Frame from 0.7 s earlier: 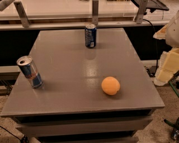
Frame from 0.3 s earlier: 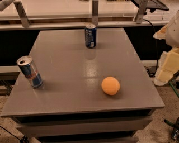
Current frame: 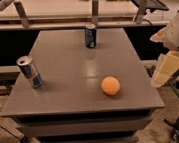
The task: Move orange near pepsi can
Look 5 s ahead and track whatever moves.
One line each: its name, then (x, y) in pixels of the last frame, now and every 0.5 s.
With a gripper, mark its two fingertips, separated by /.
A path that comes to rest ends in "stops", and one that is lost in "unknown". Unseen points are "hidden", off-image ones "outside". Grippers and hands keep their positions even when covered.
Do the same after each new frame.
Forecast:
orange: (111, 86) (111, 86) (111, 86) (111, 86) (111, 89) (110, 89) (112, 82) (115, 72) (117, 61) (117, 61) (116, 53)
cream robot gripper: (150, 39)/(154, 85) (133, 50)/(139, 92) (122, 59)/(128, 98) (113, 66)/(119, 102) (109, 80)/(112, 101) (108, 81)/(111, 101) (109, 75)/(112, 93) (112, 64)/(114, 82) (115, 54)/(117, 71) (115, 54)/(116, 72) (114, 46)/(115, 63)

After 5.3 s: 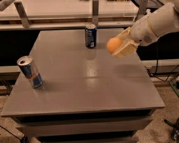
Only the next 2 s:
orange: (115, 46) (113, 39) (109, 38) (106, 41) (102, 43)
cream robot gripper: (113, 39)/(114, 55) (112, 33)/(112, 48) (109, 33)/(108, 47) (106, 36)/(105, 49) (102, 39)/(101, 51)

